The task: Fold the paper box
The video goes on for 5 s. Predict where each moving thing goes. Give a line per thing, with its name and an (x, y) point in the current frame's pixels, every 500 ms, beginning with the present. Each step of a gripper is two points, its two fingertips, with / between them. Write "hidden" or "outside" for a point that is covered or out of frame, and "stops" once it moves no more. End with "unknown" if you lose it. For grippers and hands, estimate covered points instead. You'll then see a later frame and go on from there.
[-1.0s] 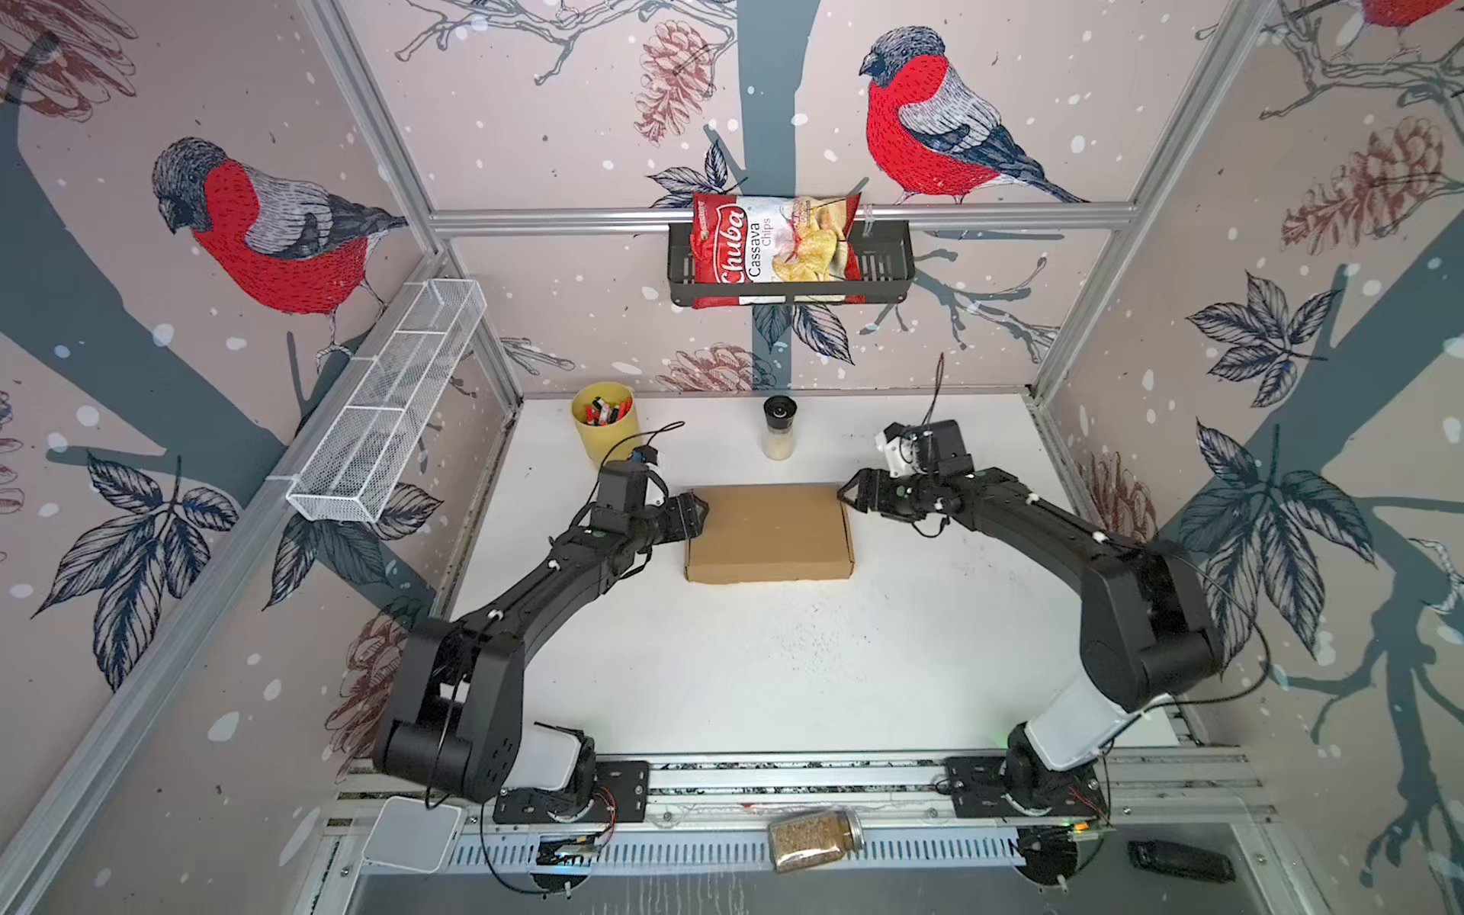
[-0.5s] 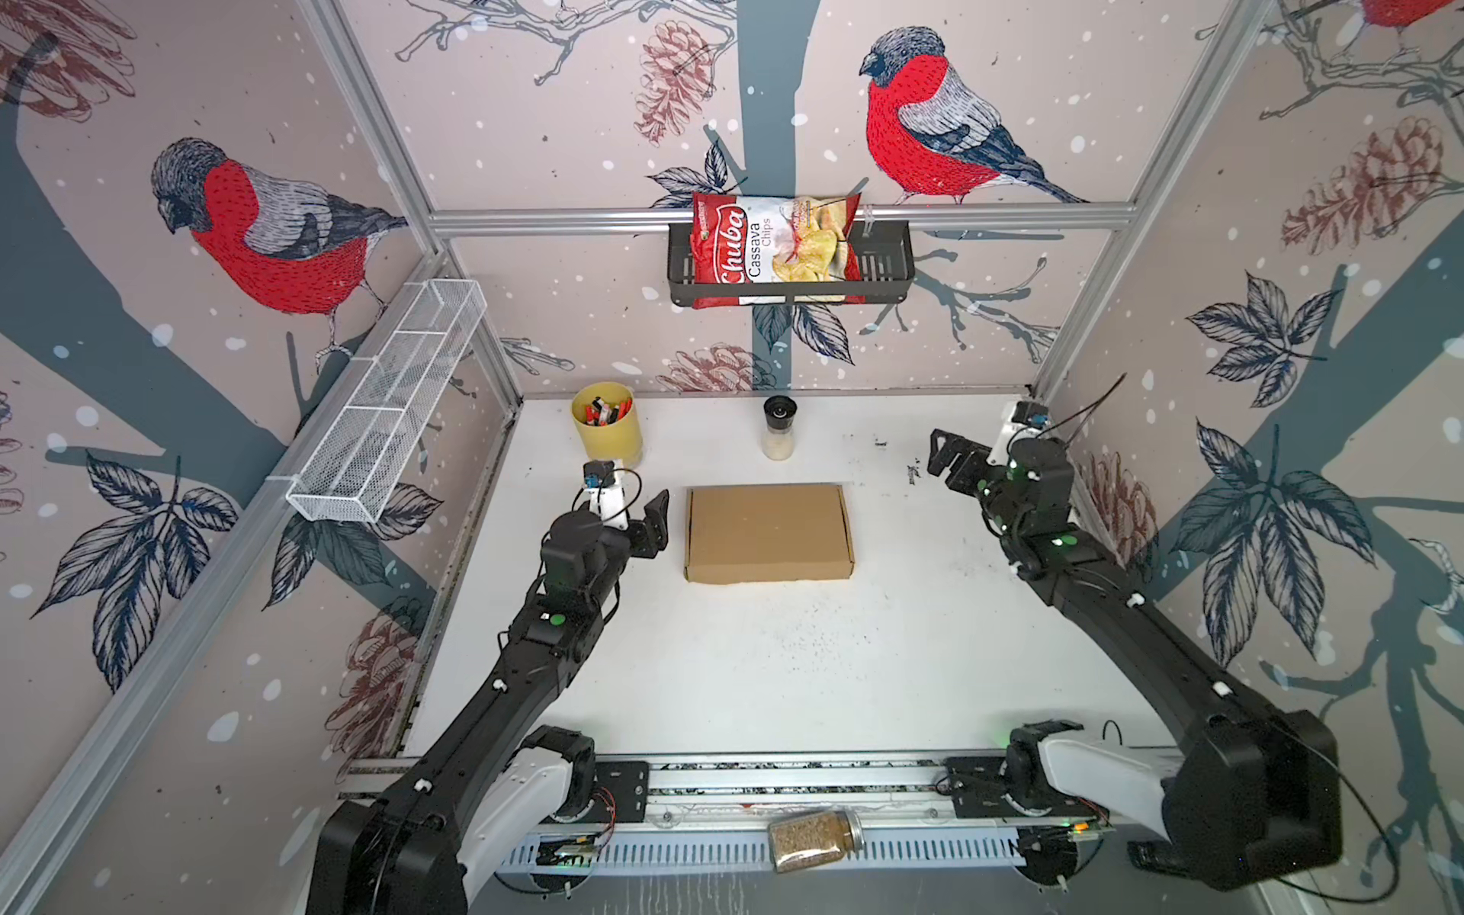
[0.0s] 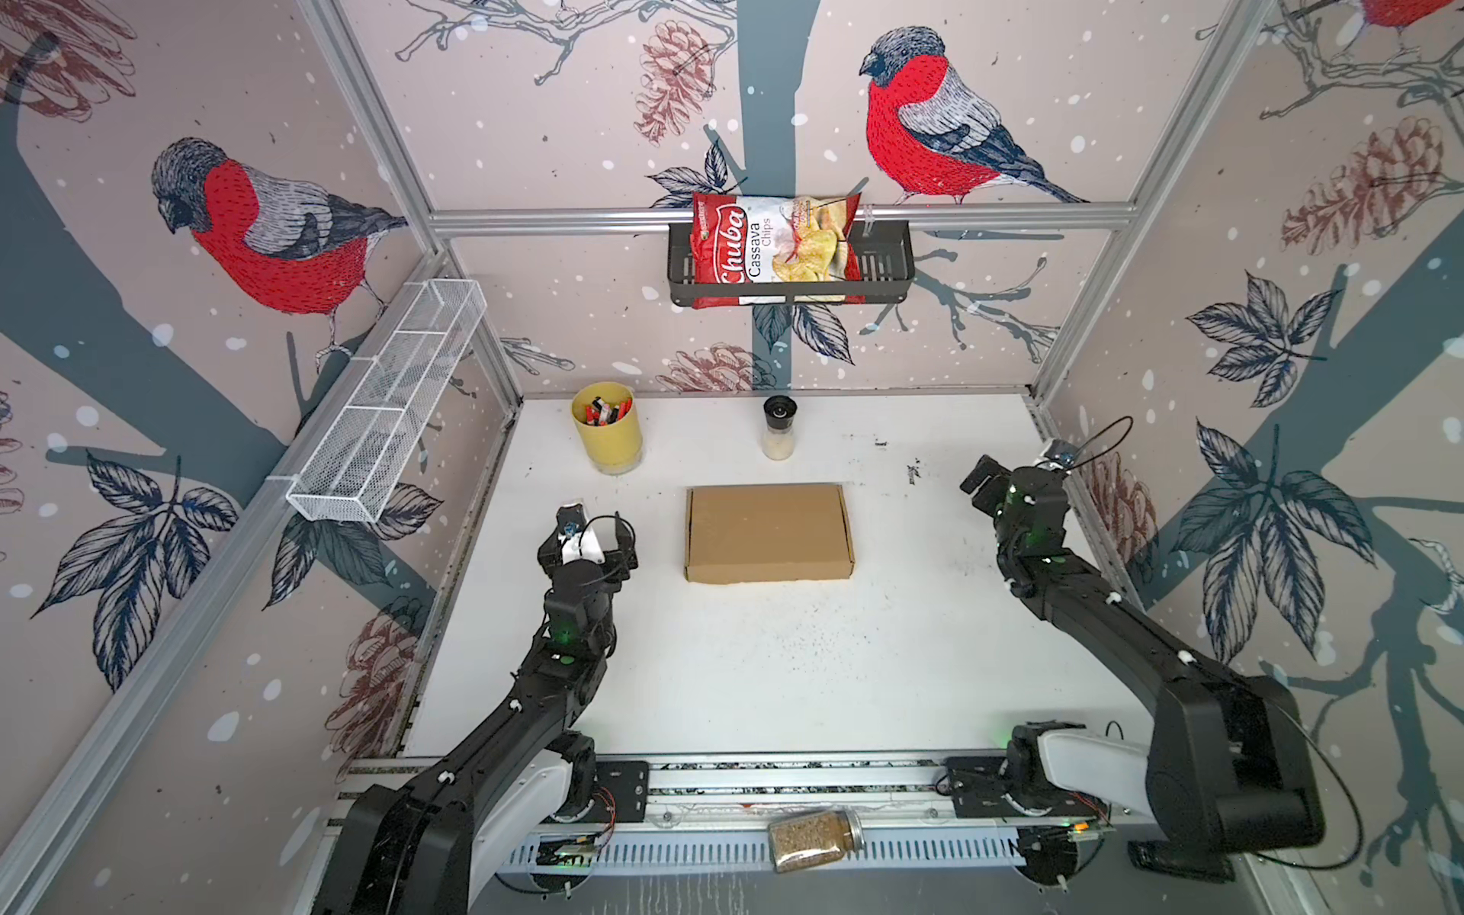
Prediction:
robot's left gripper: (560, 526)/(612, 516) (536, 545)/(593, 529) (543, 552)/(598, 538) (543, 522)/(598, 506) stops
robot's right gripper: (984, 459)/(1035, 489) (995, 487)/(1051, 514) (999, 510)/(1056, 534) (987, 505)/(1043, 525) stops

